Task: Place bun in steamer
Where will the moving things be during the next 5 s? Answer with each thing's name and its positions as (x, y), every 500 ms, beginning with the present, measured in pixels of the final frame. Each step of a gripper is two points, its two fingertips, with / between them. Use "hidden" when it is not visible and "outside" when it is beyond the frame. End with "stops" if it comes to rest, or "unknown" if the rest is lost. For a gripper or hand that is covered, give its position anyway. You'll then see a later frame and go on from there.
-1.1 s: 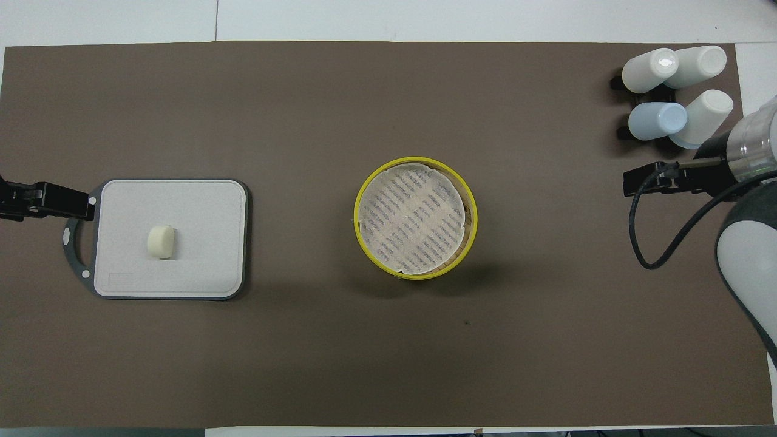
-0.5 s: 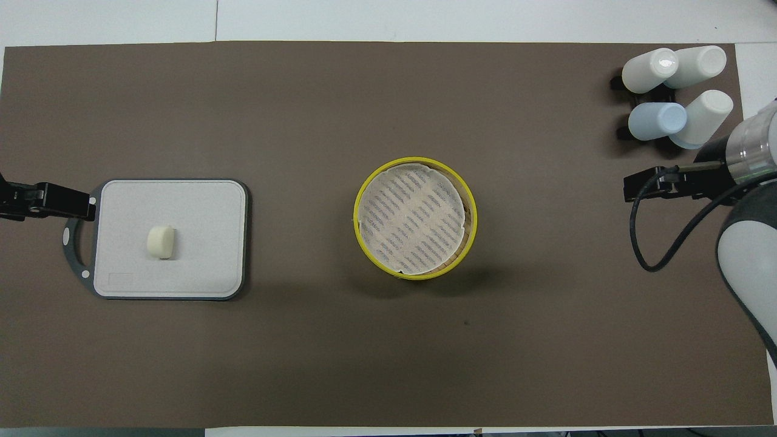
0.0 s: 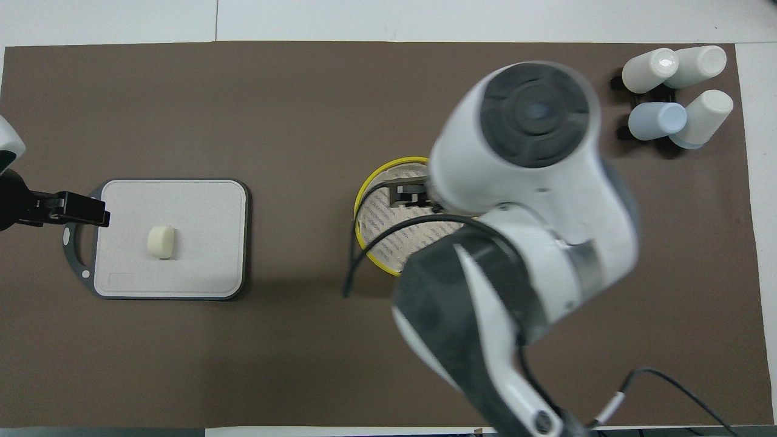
small white bun: (161, 242) (161, 242) (162, 241) (197, 213) (236, 181) hidden (407, 222) hidden hidden hidden hidden
yellow-rimmed steamer lid with liner: (415, 217) (415, 217) (415, 217) (500, 197) (649, 171) (685, 166) (659, 157) (473, 185) (427, 201) (423, 205) (416, 211)
robot's left gripper: (105, 218)/(44, 220) (175, 247)/(131, 244) (180, 244)/(154, 242) (169, 218)/(159, 218) (360, 184)/(349, 187) (409, 216)/(397, 220) (408, 205)/(370, 220) (206, 185)/(150, 200) (96, 207)/(36, 211) (95, 211)/(34, 213) (78, 216)/(14, 218)
robot's right gripper: (449, 198)/(391, 200) (379, 211)/(333, 213) (377, 219)/(351, 221) (406, 206)/(402, 206) (621, 181)/(616, 182) (615, 189)/(610, 190) (595, 186)/(590, 187) (409, 194)/(404, 195) (376, 208)/(372, 209) (367, 214)/(363, 214) (357, 218)/(353, 219)

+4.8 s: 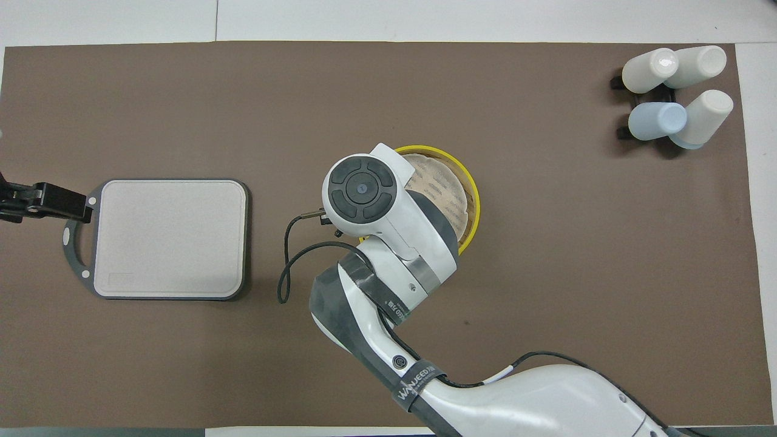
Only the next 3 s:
robot's right gripper: (363, 213)/(359, 213) (358, 221)/(354, 221) (370, 228)/(356, 229) (436, 175)/(385, 172) (646, 193)/(581, 190) (669, 189)/(606, 189) (687, 188)/(623, 189)

